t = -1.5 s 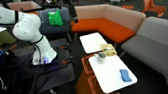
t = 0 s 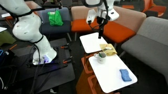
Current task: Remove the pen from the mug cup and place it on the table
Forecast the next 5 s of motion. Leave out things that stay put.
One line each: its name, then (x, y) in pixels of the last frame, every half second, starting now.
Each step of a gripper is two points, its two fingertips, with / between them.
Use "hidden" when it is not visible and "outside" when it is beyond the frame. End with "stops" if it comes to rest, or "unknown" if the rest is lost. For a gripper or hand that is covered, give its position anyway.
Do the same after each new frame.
green pen: (101, 56) (101, 56) (101, 56) (101, 56) (101, 56) (101, 56) (101, 56) (101, 56) (101, 56) (101, 56) (101, 51)
gripper: (100, 38)/(100, 31) (104, 44)/(105, 37) (102, 50)/(104, 44) (102, 51)/(104, 45) (101, 54)/(104, 48) (102, 57)/(104, 53) (101, 56)/(103, 54) (100, 57)/(102, 54) (99, 56)/(100, 55) (100, 56)/(100, 55) (100, 51)/(100, 50)

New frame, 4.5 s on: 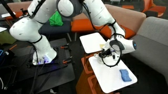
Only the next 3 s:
green pen: (101, 57) (101, 51) (101, 46) (100, 44) (97, 44) (95, 45) (92, 45)
gripper: (100, 56)/(100, 55) (100, 51)/(101, 51) (97, 43)/(98, 43) (100, 46)/(99, 46) (100, 47)/(99, 46) (95, 47)/(94, 47) (94, 47)/(92, 46)

